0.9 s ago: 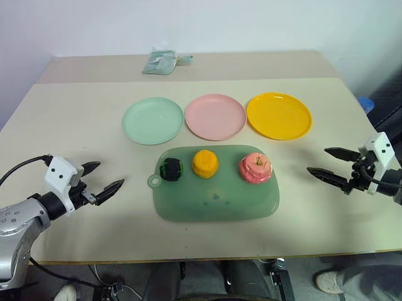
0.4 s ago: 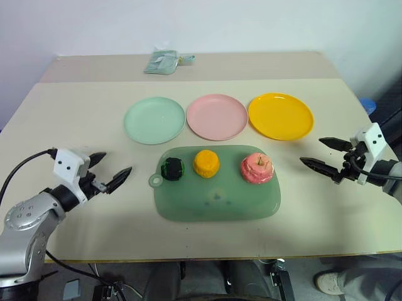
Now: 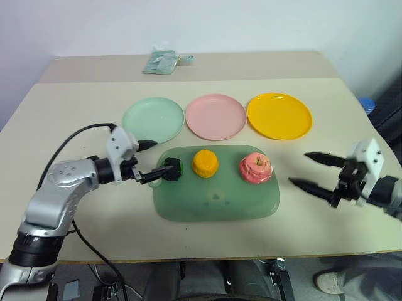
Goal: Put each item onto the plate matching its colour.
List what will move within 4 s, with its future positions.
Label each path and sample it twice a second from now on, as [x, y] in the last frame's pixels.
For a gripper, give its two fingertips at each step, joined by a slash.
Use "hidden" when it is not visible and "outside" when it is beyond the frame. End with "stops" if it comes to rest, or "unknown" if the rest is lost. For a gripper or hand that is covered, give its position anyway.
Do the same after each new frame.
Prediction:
dark green toy fruit: [171, 169] [165, 161] [121, 115] [132, 127] stops
yellow toy fruit: [205, 164] [205, 164] [205, 164] [205, 164] [202, 157] [260, 119] [273, 114] stops
pink apple: [256, 168] [256, 168] [256, 168] [256, 168] [256, 168] [256, 168] [247, 157] [232, 139] [217, 121]
left gripper: [158, 143]/[174, 166] [170, 152]/[178, 164] [124, 105]/[135, 108] [113, 95]/[133, 103] [139, 157]/[153, 175] [170, 175]/[183, 197] [169, 173]/[183, 194] [151, 168]/[168, 187] [133, 164]/[152, 179]
right gripper: [304, 154]/[288, 179] [281, 162]/[267, 191] [255, 143]/[241, 171] [225, 140]/[210, 166] [210, 145]/[198, 164] [262, 110]/[247, 120] [263, 108]/[249, 119] [244, 110]/[228, 122] [224, 112]/[208, 124]

